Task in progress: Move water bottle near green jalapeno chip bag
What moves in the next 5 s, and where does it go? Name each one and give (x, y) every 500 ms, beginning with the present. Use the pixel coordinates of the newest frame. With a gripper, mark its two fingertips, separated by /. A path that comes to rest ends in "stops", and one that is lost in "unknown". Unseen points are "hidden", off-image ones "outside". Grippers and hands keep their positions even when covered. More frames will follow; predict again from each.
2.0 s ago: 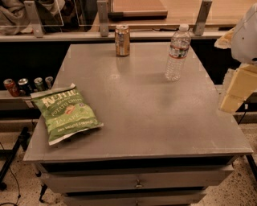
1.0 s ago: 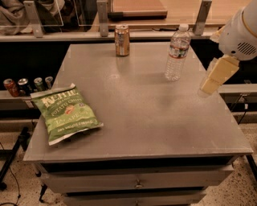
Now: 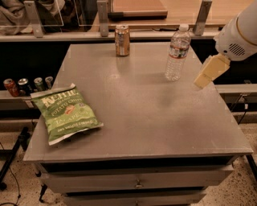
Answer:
robot gripper with yellow fingers: (196, 87)/(214, 39) (188, 82)/(212, 40) (181, 77)/(209, 41) (178, 74)/(203, 40) (173, 71)/(195, 39) (168, 68)/(189, 39) (164, 66)/(183, 38) (162, 63)/(181, 37) (159, 61)/(178, 37) (164, 55)/(171, 43) (166, 51)/(173, 40)

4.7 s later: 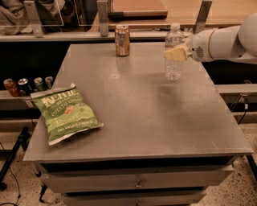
clear plastic water bottle: (174, 53) (177, 47) (177, 42) (176, 39) (165, 45) (151, 53) (142, 58) (135, 63) (129, 75) (122, 89) (117, 98)
robot gripper with yellow fingers: (164, 55)/(171, 44) (167, 50)/(173, 38) (167, 45)/(174, 33) (165, 42)/(173, 29) (155, 51)/(162, 35) (144, 60)/(150, 42) (135, 66)/(140, 46) (128, 71)/(133, 49) (122, 82)/(127, 60) (117, 96)/(121, 74) (112, 105)/(116, 82)

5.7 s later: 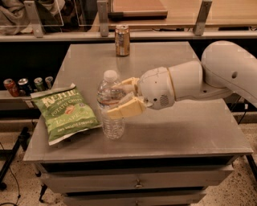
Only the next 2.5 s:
clear plastic water bottle: (112, 105) (108, 107) (106, 108) stops
robot gripper with yellow fingers: (106, 114)/(110, 89) (102, 116)/(105, 91) (100, 117)/(103, 92) (99, 118)/(102, 93) (103, 127)/(104, 85) (108, 136)/(107, 78)

